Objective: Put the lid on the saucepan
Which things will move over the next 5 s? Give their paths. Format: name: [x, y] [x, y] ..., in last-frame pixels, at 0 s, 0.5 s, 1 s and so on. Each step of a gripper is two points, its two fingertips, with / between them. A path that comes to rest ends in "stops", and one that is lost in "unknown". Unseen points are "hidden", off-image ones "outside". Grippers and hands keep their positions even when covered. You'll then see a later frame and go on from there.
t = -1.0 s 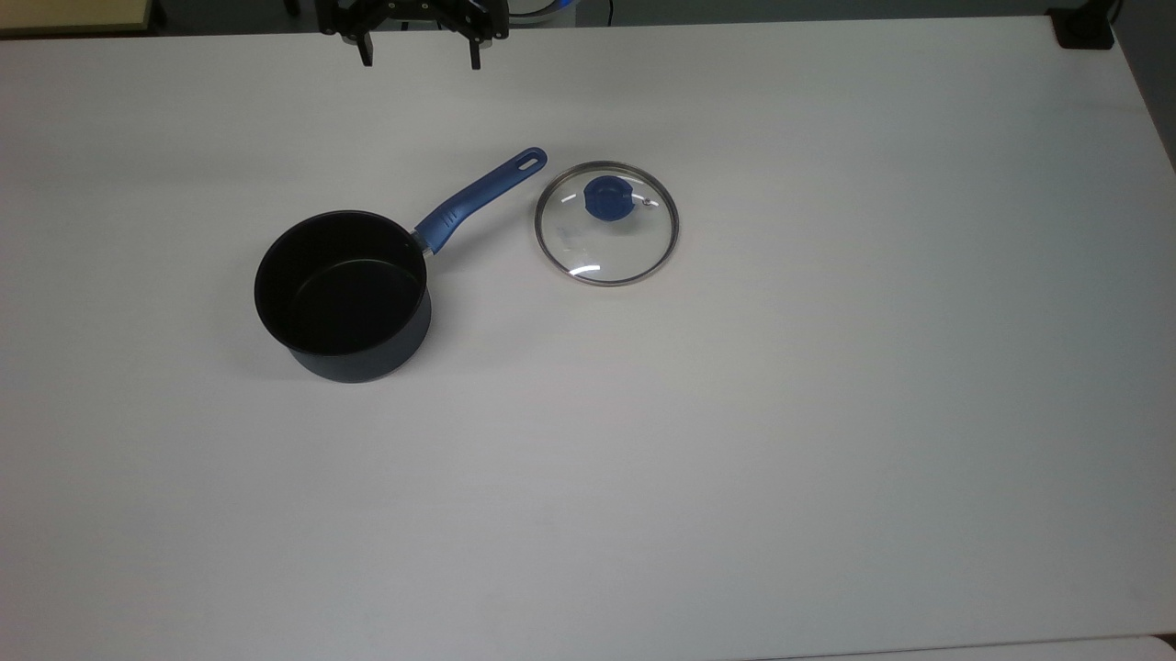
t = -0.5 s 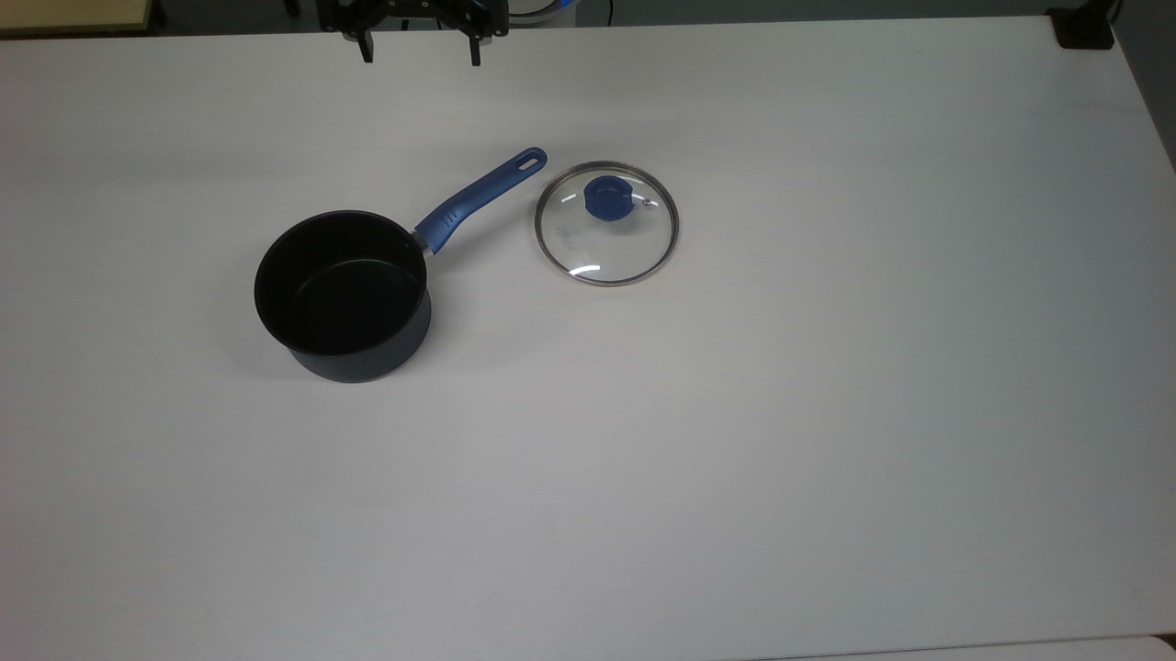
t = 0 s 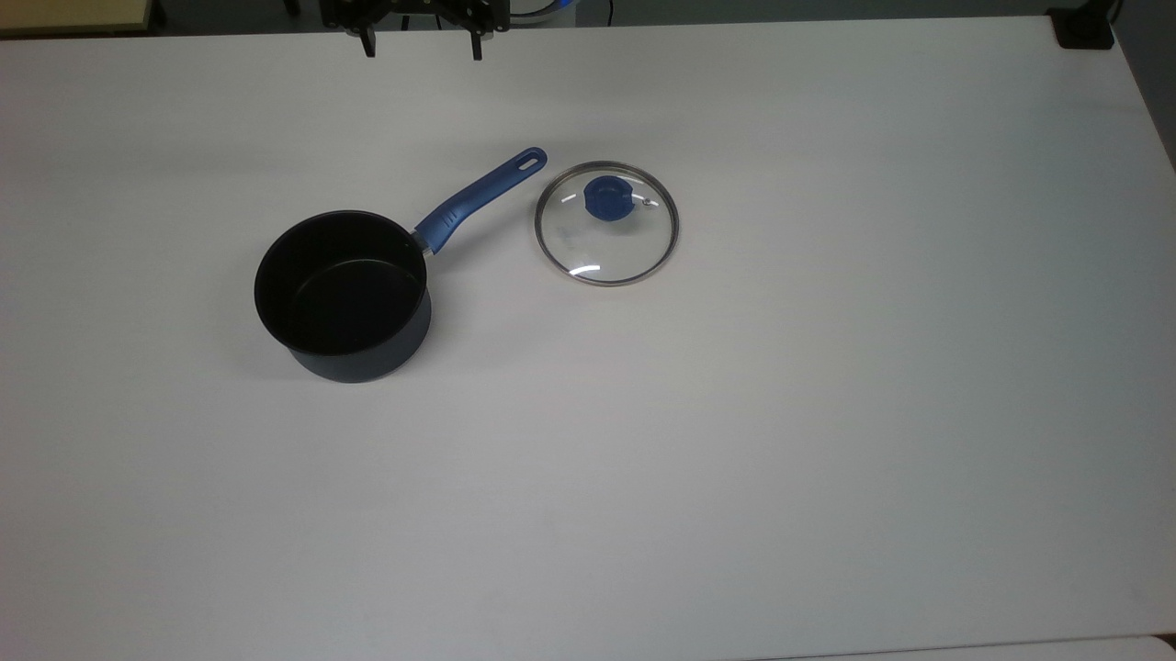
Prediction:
black two-finger gripper: [371, 55]/[478, 59] [371, 64]/[478, 68] [431, 122]/[532, 120] [521, 174]/[612, 169] [566, 199]/[648, 188] [579, 205]/[657, 194] [585, 209]/[656, 201] [591, 218]/[650, 212] [587, 223]/[642, 219] [582, 216]/[639, 213] [576, 195]/[637, 195]

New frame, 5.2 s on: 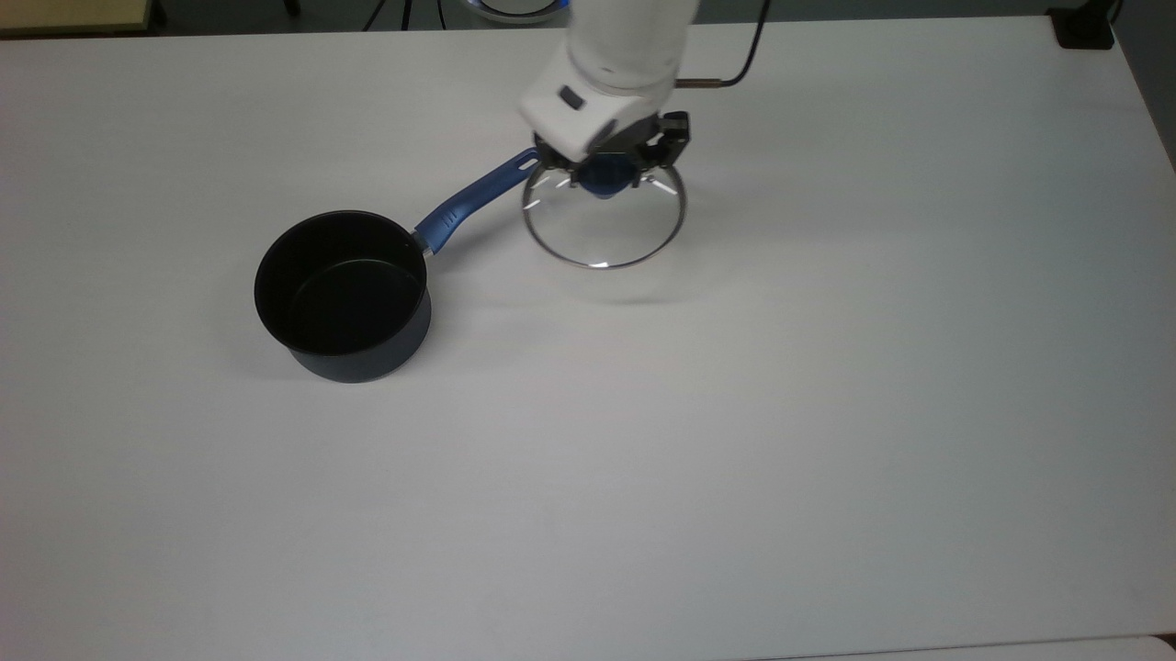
glass lid with blue knob: [605, 207] [501, 218] [414, 243] [348, 261] [322, 263] [325, 263] [325, 266] [327, 272] [334, 280] stops
black two-finger gripper: [573, 185]/[636, 185] [466, 191]/[530, 200] [383, 213]/[442, 233] [319, 227]/[377, 251] [288, 232]/[345, 255] [287, 236]/[344, 258] [287, 238]/[344, 260] [289, 245]/[346, 267] [298, 254]/[355, 276] [302, 256]/[368, 282] [294, 253]/[382, 288]

